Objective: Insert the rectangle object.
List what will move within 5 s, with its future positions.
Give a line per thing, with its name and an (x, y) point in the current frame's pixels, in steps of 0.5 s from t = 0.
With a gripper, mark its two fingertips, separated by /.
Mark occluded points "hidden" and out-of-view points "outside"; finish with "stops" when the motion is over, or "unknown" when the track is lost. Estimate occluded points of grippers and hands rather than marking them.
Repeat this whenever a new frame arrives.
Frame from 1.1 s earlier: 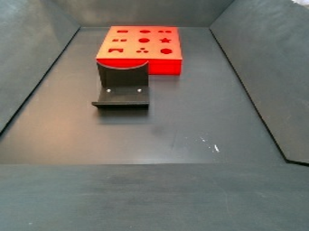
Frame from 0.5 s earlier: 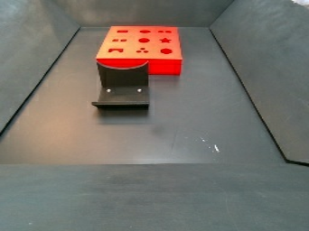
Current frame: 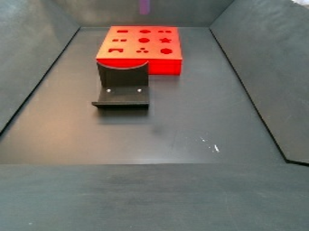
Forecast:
purple rectangular peg: (144, 5) (144, 9) (142, 9) (139, 9) (134, 10) (129, 9) (124, 10) (123, 14) (122, 17) (122, 20) (123, 25)
robot gripper: outside outside outside (136, 1)/(137, 0) (134, 2)/(134, 0) (132, 2)/(132, 0) outside (122, 8)/(122, 6) (122, 12)/(122, 10) (121, 15)/(122, 13) (122, 21)/(123, 19)

